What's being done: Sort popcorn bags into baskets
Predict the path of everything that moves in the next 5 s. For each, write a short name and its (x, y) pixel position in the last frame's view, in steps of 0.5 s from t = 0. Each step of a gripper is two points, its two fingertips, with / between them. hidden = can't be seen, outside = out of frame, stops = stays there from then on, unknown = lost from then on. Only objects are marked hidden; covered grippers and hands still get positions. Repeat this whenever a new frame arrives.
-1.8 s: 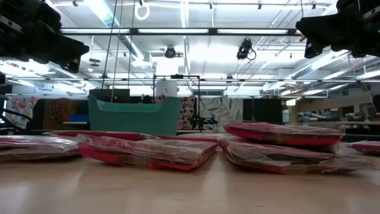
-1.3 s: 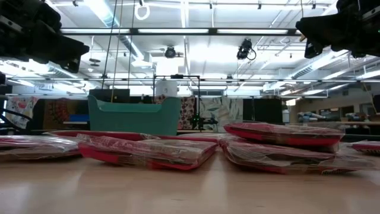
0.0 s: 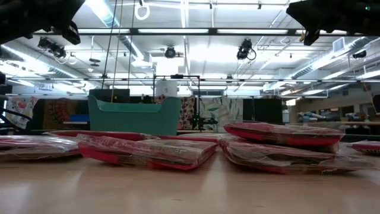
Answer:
red wrapped popcorn bag: (261, 141) (261, 141) (261, 141) (261, 141) (261, 141) (261, 141) (261, 141) (261, 141) (244, 129) (202, 91) (164, 56)
robot's left gripper: outside (99, 16)/(98, 12) (109, 37)/(109, 36) (112, 39)/(112, 38) (113, 41)/(113, 40) (113, 41)/(113, 40) (113, 41)/(113, 40) (113, 41)/(113, 40) (113, 41)/(113, 40) (113, 45)/(113, 44) (113, 35)/(113, 34)
robot's right gripper: (287, 7)/(285, 11) (270, 23)/(269, 26) (234, 64)/(235, 65) (249, 100)/(246, 99) (280, 122)/(266, 113) (298, 135)/(281, 125) (297, 144)/(281, 133) (283, 146)/(272, 135) (264, 134)/(263, 133) (215, 87)/(215, 87) (179, 50)/(179, 50)

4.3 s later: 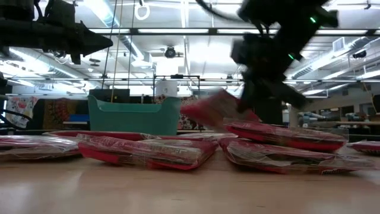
red wrapped popcorn bag: (221, 113) (175, 57) (149, 55) (144, 83) (143, 100) hidden hidden hidden hidden hidden hidden
red wrapped popcorn bag: (286, 136) (287, 136) (289, 136) (292, 137) (294, 137) (296, 137) stops
robot's left gripper: (113, 44)/(114, 43) (113, 40)/(113, 39) (112, 45)/(112, 44) (110, 34)/(109, 33) (110, 35)/(110, 34) (110, 35)/(110, 34) (110, 39)/(110, 37) stops
robot's right gripper: (237, 109)/(237, 108) (190, 56)/(190, 56) (158, 57)/(158, 57) (151, 87)/(152, 87) (157, 98)/(157, 98) (151, 95)/(156, 94) (172, 73)/(177, 71) (191, 95)/(195, 92) (199, 116)/(203, 113) (197, 129)/(200, 125) (194, 132)/(200, 125)

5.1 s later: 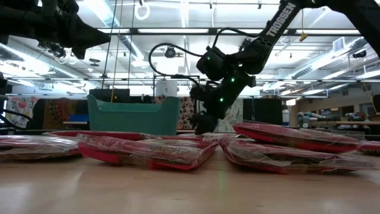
red wrapped popcorn bag: (203, 137) (203, 137) (208, 137) (210, 126) (211, 115) (213, 104) (182, 97) (151, 91) (136, 93) hidden hidden
robot's right gripper: (195, 134)/(201, 126) (196, 136)/(202, 128) (203, 140)/(208, 132) (208, 140)/(209, 138) (207, 125)/(207, 125) (210, 86)/(210, 86) (188, 55)/(188, 55) (146, 61)/(146, 61) (137, 79)/(137, 79) (147, 95)/(148, 94) (166, 73)/(168, 74)

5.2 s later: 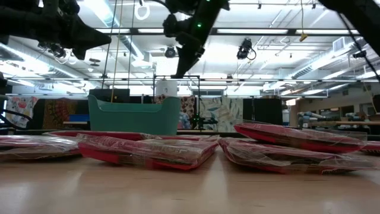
red wrapped popcorn bag: (102, 140) (102, 140) (102, 140) (102, 140) (102, 140) (103, 141) (106, 141) (112, 111) (127, 85) (134, 93) (135, 108)
robot's left gripper: (112, 42)/(111, 41) (131, 43)/(130, 42) (135, 81)/(133, 80) (120, 100)/(112, 101) (112, 126)/(102, 133) (112, 134)/(103, 146) (105, 141)/(105, 141) (113, 102)/(113, 102) (132, 61)/(132, 61) (140, 88)/(140, 88) (142, 95)/(141, 98)
robot's right gripper: (178, 78)/(179, 78) (198, 85)/(200, 85) (223, 81)/(224, 80) (224, 67)/(225, 68) (229, 75)/(230, 75) (229, 74)/(231, 75) (230, 75)/(231, 75) stops

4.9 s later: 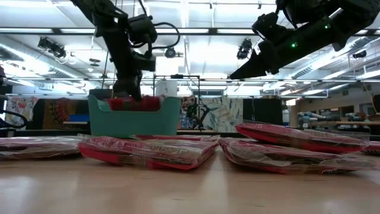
red wrapped popcorn bag: (176, 141) (176, 141) (176, 141) (176, 141) (176, 141) (175, 139) (169, 106) (159, 68) (141, 90) (134, 107) hidden
robot's left gripper: (141, 99)/(141, 100) (159, 87)/(158, 89) (173, 104)/(171, 108) (178, 132)/(172, 139) (169, 135)/(163, 144) (166, 139)/(165, 141) (159, 97)/(159, 97) (152, 50)/(152, 50) (137, 84)/(137, 84) (132, 93)/(131, 97) (118, 88)/(109, 80)

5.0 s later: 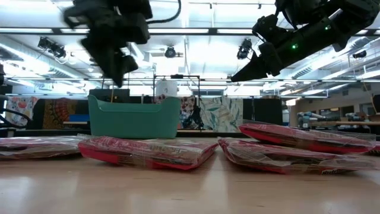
red wrapped popcorn bag: (37, 147) (37, 147) (38, 146) (106, 143) (113, 142) (113, 142) (114, 142) (119, 134) (120, 98) (129, 86) (134, 102)
red wrapped popcorn bag: (307, 138) (307, 138) (309, 138) (309, 138) (310, 138) (311, 138) (311, 139) (312, 139) stops
robot's left gripper: (118, 88)/(109, 80) (84, 102)/(58, 101) (75, 148)/(47, 152) (111, 138)/(109, 143) (120, 122)/(110, 127) (117, 125)/(101, 139) (115, 132)/(99, 148) (108, 141)/(106, 144) (117, 91)/(116, 92) (129, 80)/(129, 81) (135, 101)/(134, 104)

